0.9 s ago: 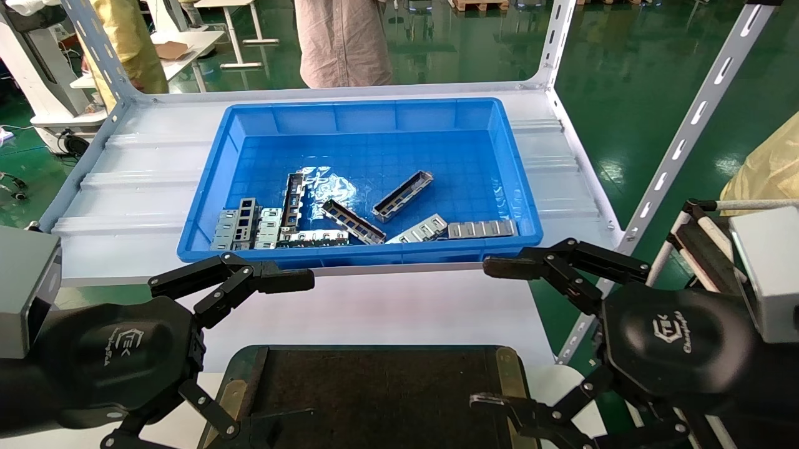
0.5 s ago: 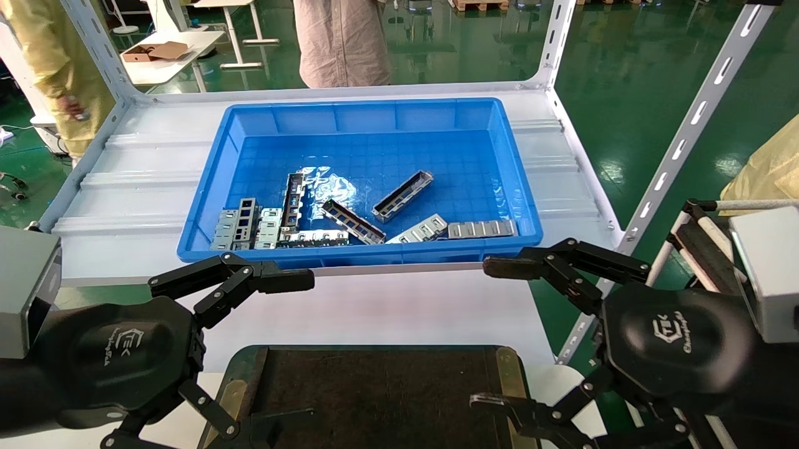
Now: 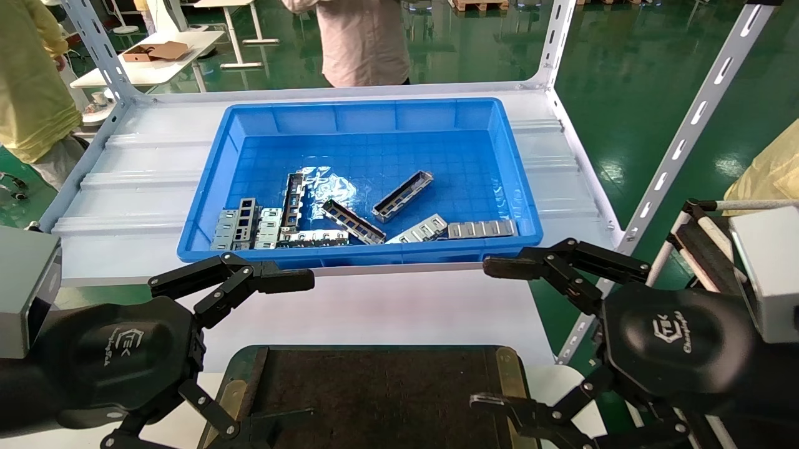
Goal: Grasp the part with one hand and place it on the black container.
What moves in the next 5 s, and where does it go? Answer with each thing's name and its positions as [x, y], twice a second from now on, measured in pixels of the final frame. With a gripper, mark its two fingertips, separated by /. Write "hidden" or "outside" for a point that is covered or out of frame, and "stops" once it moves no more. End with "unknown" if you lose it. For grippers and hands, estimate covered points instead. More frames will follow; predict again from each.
long metal connector housing: [403, 196] [403, 196] [403, 196] [403, 196] [403, 196] [403, 196] [403, 196] [402, 195] [397, 188] [408, 151] [431, 138]
robot's left gripper: [305, 397]/[303, 289] [329, 358]/[318, 264] [379, 281]/[353, 217] [413, 227]/[380, 185] [422, 198]/[387, 169] [412, 197]/[377, 172] [409, 199]/[376, 177] [402, 199]/[380, 184] [397, 190]/[386, 184] [407, 160]/[397, 155] [420, 151]/[411, 143]
robot's right gripper: [523, 389]/[525, 284] [524, 389]/[525, 284] [524, 389]/[525, 284] [524, 389]/[525, 284] [524, 389]/[525, 284] [523, 389]/[525, 284] [519, 382]/[521, 288] [507, 360]/[510, 302] [502, 339]/[503, 319] [502, 331]/[502, 326] [502, 331]/[502, 326]

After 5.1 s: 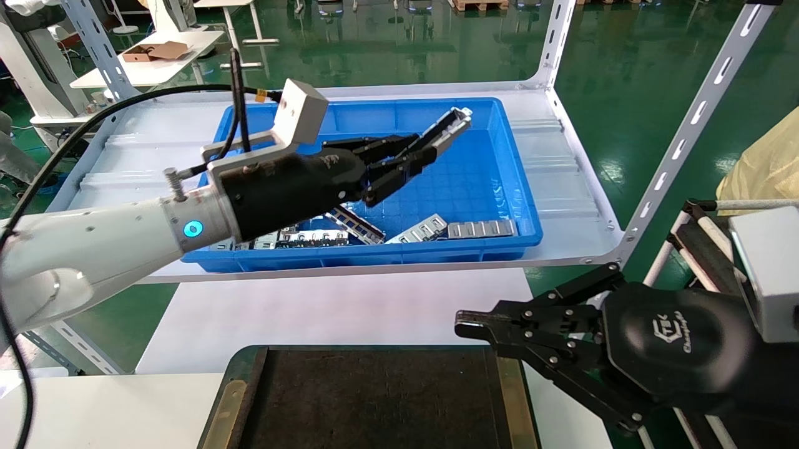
long metal connector housing: [436, 137] [441, 218] [431, 342] [411, 395] [385, 379] [390, 374] stops
robot's left gripper: [422, 158]/[413, 150] [427, 235]/[418, 224] [424, 352]/[416, 341] [405, 397]/[396, 391] [389, 382]/[379, 381] [391, 379]/[382, 379] [389, 386]/[380, 387] [390, 390]/[379, 391] [394, 383]/[375, 385] [403, 378]/[371, 374] [401, 392]/[362, 376]
robot's right gripper: [502, 331]/[502, 326] [502, 331]/[502, 326] [502, 331]/[502, 326] [502, 331]/[502, 326] [502, 331]/[502, 326] [502, 331]/[502, 326] [502, 331]/[502, 326] [502, 333]/[503, 325] [504, 347]/[505, 312] [512, 371]/[515, 294] [522, 387]/[524, 285]

